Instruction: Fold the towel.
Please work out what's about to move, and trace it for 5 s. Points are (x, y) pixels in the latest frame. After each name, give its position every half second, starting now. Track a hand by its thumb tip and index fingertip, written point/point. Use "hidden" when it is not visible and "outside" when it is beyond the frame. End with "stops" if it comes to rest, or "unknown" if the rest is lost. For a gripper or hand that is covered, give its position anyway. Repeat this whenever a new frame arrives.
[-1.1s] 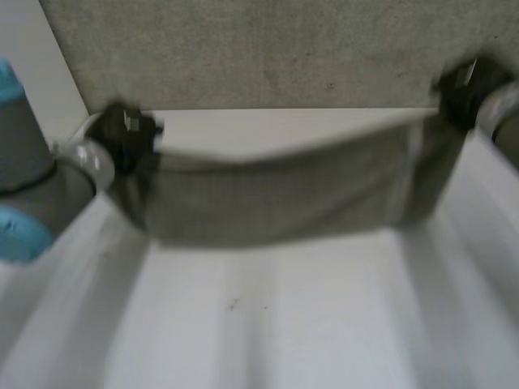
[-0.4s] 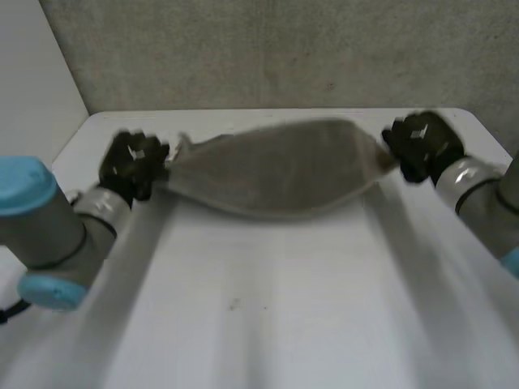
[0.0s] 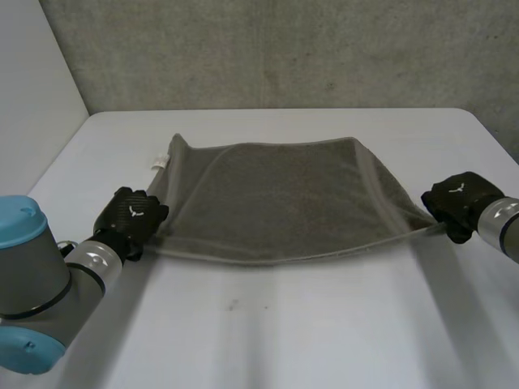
gray-brown towel: (280, 202) (276, 207) (276, 207) (277, 215) (286, 244) (293, 232) (290, 214) (286, 219) (297, 220) (329, 226) (274, 227)
left black-gloved robot hand: (146, 247)/(165, 217) (131, 261)/(150, 225) (136, 261)/(153, 228) (131, 264)/(148, 232) (114, 273)/(139, 239) (151, 206)/(170, 181) (155, 178)/(175, 146) (149, 183)/(180, 120) (153, 229)/(182, 157) (151, 236)/(179, 164) (141, 232)/(168, 158)
right black-gloved robot hand: (448, 231)/(427, 204) (455, 229)/(437, 203) (453, 234)/(435, 207) (464, 242)/(445, 214) (494, 267)/(469, 241) (438, 203)/(417, 178) (433, 174)/(419, 144) (442, 191)/(424, 131) (461, 250)/(446, 210) (466, 213)/(450, 182) (243, 216)/(216, 179)

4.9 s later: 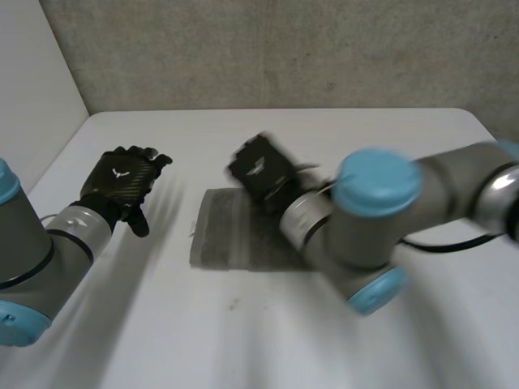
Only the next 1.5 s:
left black-gloved robot hand: (143, 233)/(170, 160) (158, 230)/(185, 156) (240, 245)/(267, 172) (225, 238)/(238, 173)
right black-gloved robot hand: (256, 204)/(231, 171) (232, 254)/(202, 205) (351, 269)/(325, 212) (354, 264)/(333, 228)

